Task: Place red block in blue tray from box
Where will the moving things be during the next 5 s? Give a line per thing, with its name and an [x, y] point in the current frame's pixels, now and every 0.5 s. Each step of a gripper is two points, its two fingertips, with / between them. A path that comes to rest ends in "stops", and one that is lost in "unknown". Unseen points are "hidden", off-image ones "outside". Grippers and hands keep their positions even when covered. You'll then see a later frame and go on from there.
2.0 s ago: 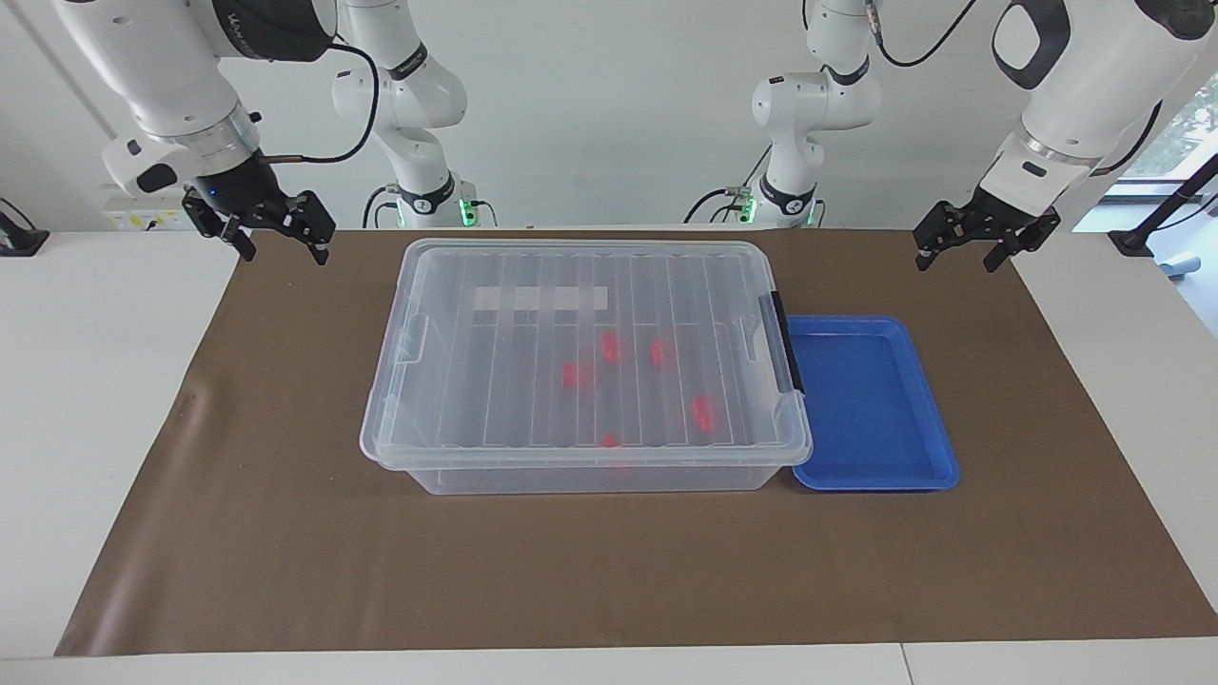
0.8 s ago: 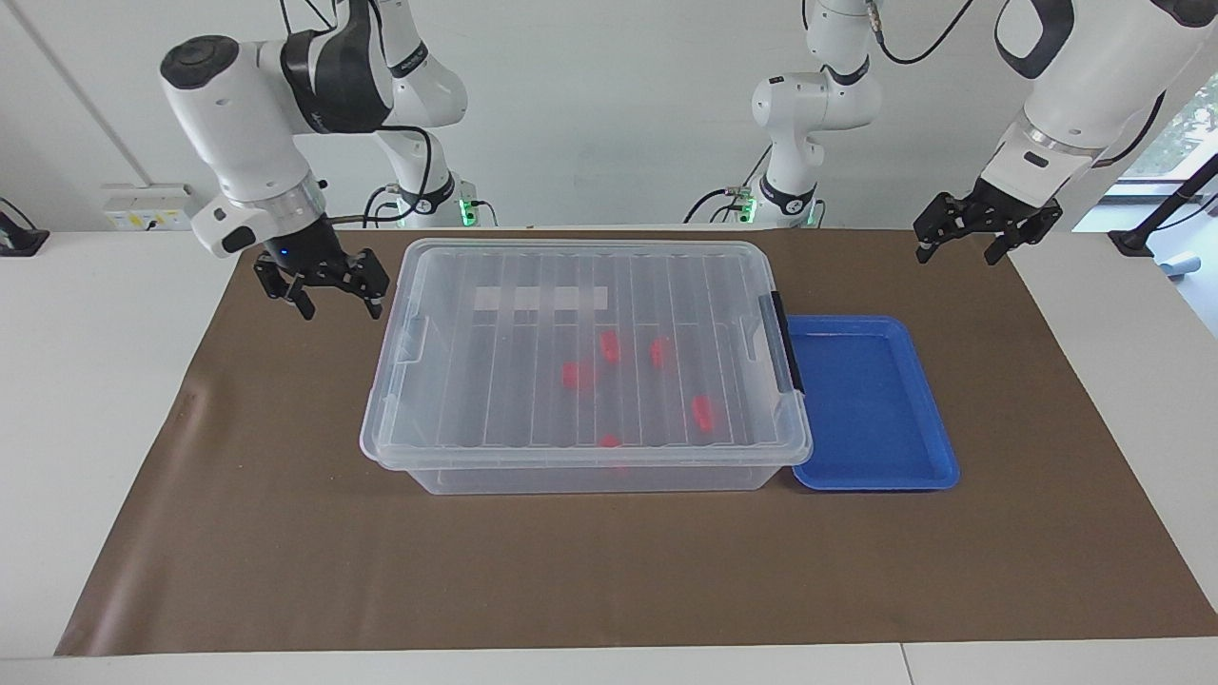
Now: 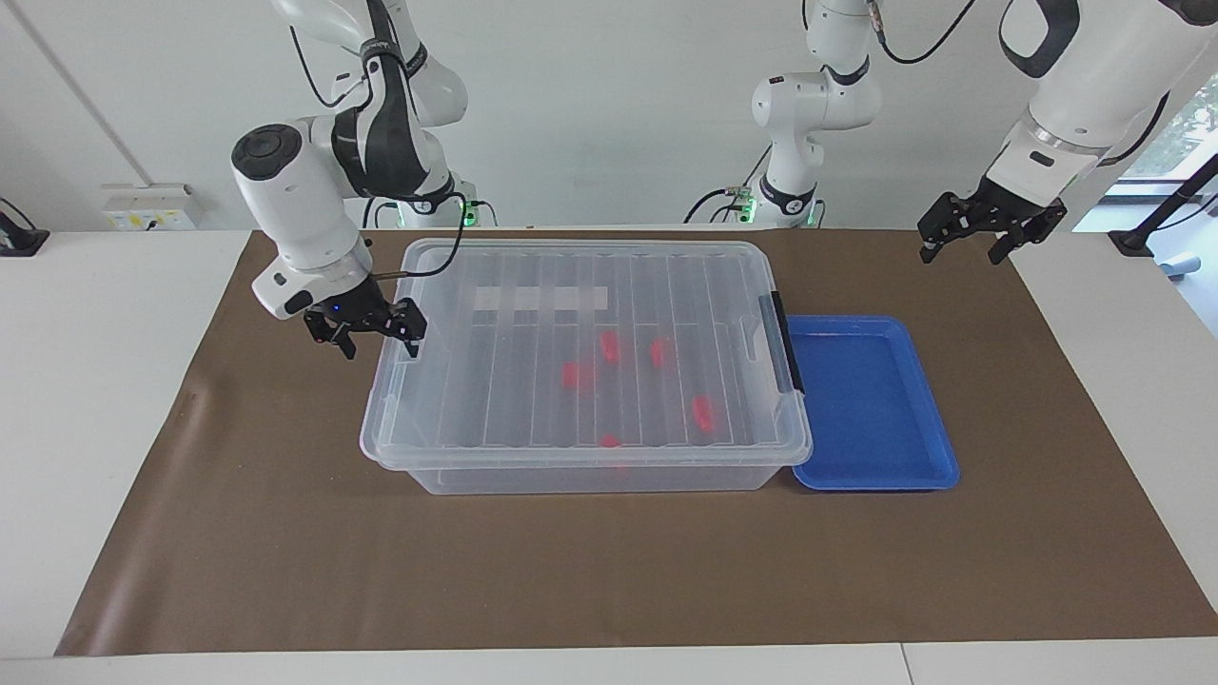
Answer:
clear plastic lid: [586, 342] [575, 342] [541, 341] [510, 339] [472, 338] [452, 337] [442, 337] stops
robot's left gripper: [933, 256]/[996, 256] [933, 256]/[996, 256] [934, 257]/[998, 257] [926, 257]/[991, 259] [872, 264]/[938, 268] [755, 300]/[817, 303] [699, 365]/[754, 363] [686, 391]/[739, 386] [679, 411]/[729, 406] [679, 413]/[717, 410] [690, 411]/[708, 410]
robot's right gripper: [355, 354]/[414, 353] [328, 357]/[387, 353] [291, 358]/[351, 352] [254, 357]/[315, 348] [225, 354]/[287, 344] [207, 352]/[269, 340] [200, 350]/[263, 339] [195, 348]/[259, 336] [208, 294]/[278, 282] [223, 250]/[293, 243] [254, 253]/[324, 248]

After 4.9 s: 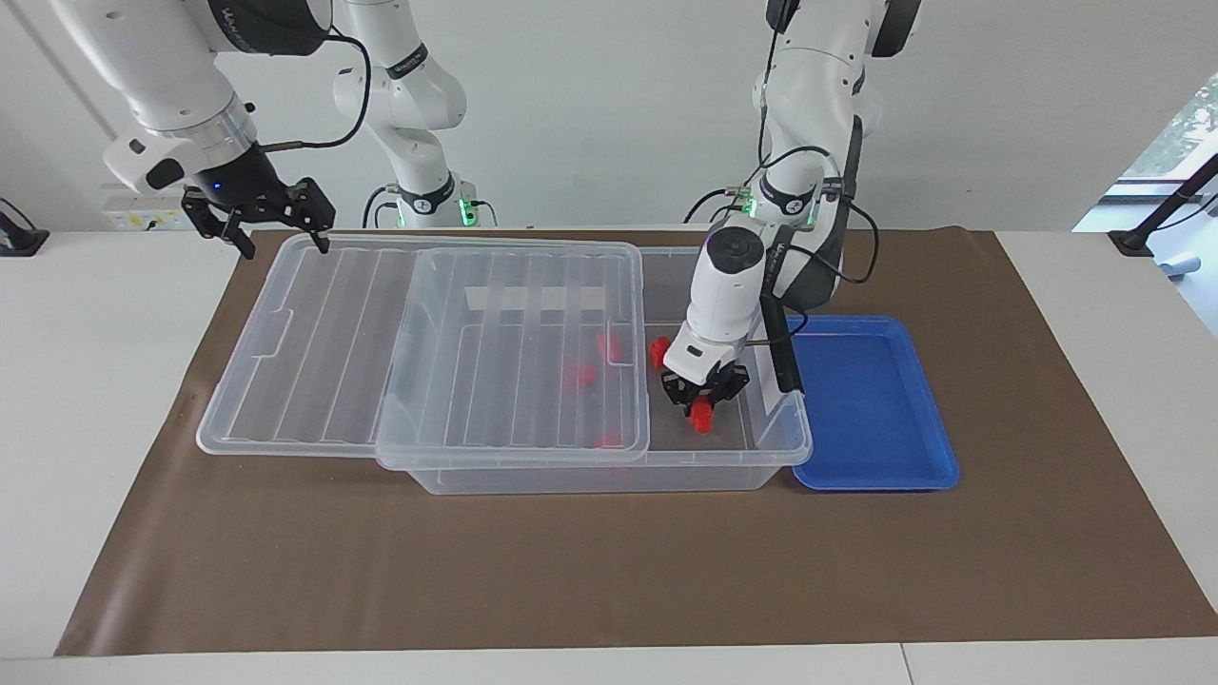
clear plastic lid: [438, 337] [438, 337] [438, 337] [438, 337] [438, 337] [438, 337] [440, 337] [472, 338] [523, 340] [557, 341] [573, 341]
red block: [700, 413] [727, 362] [761, 336] [845, 340] [875, 386] [870, 404] [866, 414] stops
robot's left gripper: [688, 414]/[706, 412] [708, 370]/[728, 368] [773, 321]/[795, 320] [854, 346]/[875, 345] [863, 385]/[882, 383] [857, 410]/[875, 409] [845, 411]/[884, 410] [860, 397]/[915, 396] [898, 358]/[955, 354] [943, 300]/[1006, 299] [950, 265]/[1014, 266]
robot's right gripper: [249, 252]/[318, 248] [257, 253]/[326, 249] [258, 256]/[327, 252] [221, 279]/[252, 278] [209, 325]/[210, 325] [223, 343]/[224, 343] [238, 347]/[238, 347] [272, 353]/[272, 353] [326, 356]/[327, 356] [359, 355]/[360, 355] [369, 354]/[369, 354]

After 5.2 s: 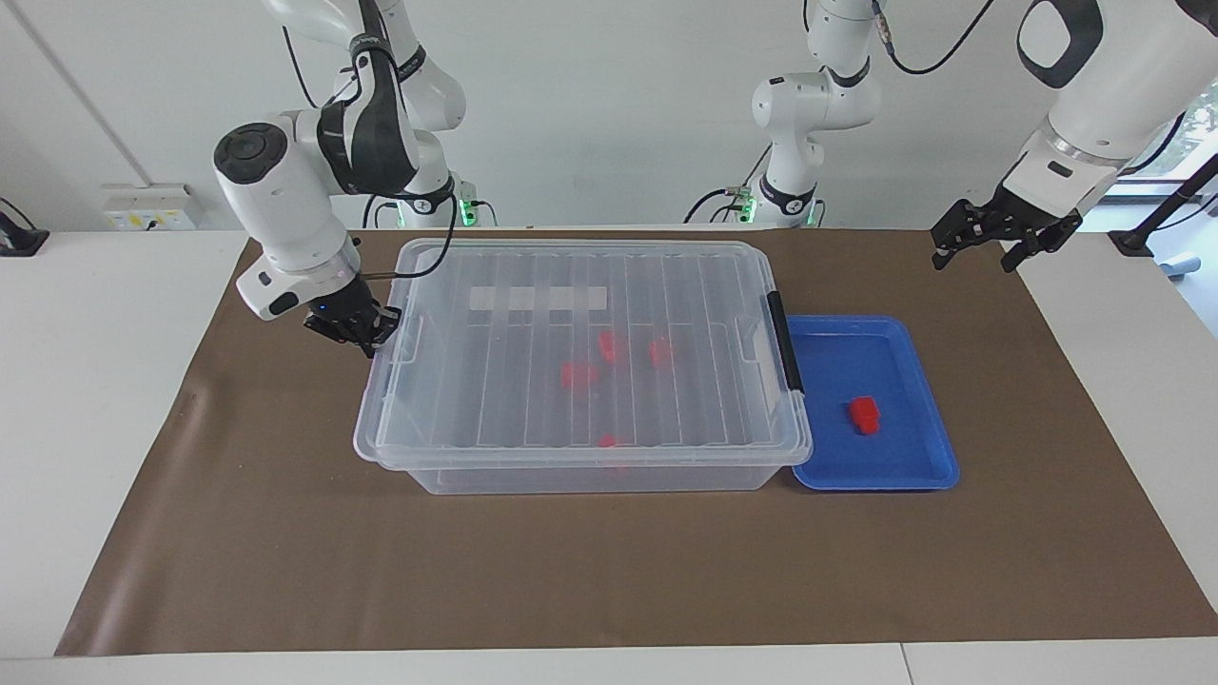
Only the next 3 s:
robot's right gripper: [374, 354]/[375, 354] [375, 354]/[375, 354] [383, 353]/[384, 353] [372, 338]/[373, 338] [310, 267]/[324, 268] [264, 237]/[330, 241] [241, 245]/[307, 251]

